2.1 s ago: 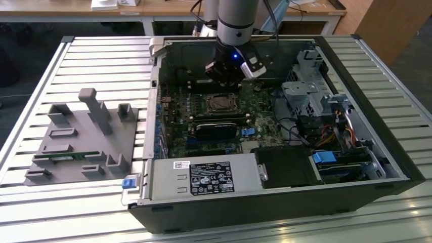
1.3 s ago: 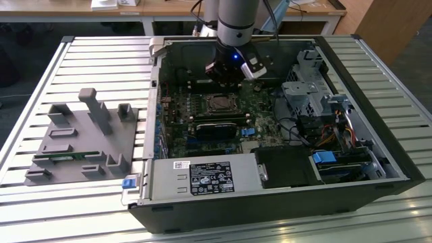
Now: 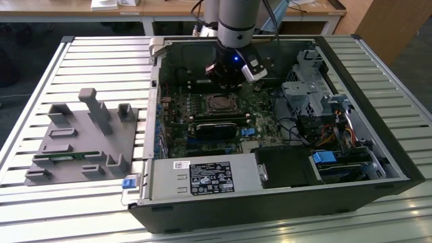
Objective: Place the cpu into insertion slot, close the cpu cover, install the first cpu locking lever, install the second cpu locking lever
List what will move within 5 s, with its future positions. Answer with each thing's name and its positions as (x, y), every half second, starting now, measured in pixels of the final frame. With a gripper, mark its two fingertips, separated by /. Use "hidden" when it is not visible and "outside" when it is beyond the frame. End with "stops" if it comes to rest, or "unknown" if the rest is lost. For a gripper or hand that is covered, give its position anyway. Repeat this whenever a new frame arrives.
gripper: (226, 96)/(226, 96) (226, 95)/(226, 95) (226, 93)/(226, 93) (227, 93)/(226, 93) (227, 96)/(227, 96) (228, 99)/(228, 100) (229, 103)/(229, 103) (229, 104)/(229, 104) (229, 103)/(229, 103) (230, 106)/(230, 106) (230, 108)/(230, 108)

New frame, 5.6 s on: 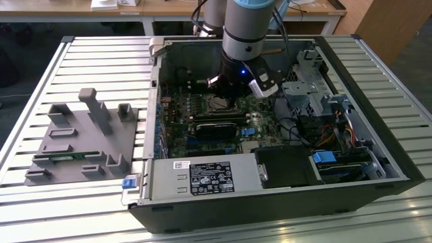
gripper: (230, 109)/(230, 109) (228, 109)/(228, 109) (226, 110)/(226, 110) (226, 110)/(226, 110) (225, 111)/(224, 111) (221, 111)/(221, 111) (221, 112)/(221, 112) stops

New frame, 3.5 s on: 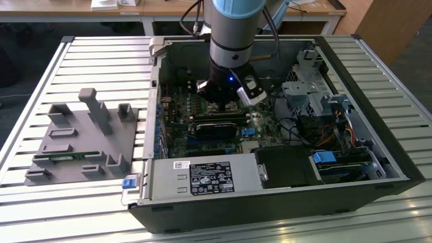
gripper: (221, 112)/(221, 112) (221, 113)/(221, 113) (221, 113)/(221, 113) (218, 114)/(218, 114) (215, 114)/(215, 114) (215, 114)/(214, 114) (214, 115)/(214, 115) (212, 116)/(212, 116) stops

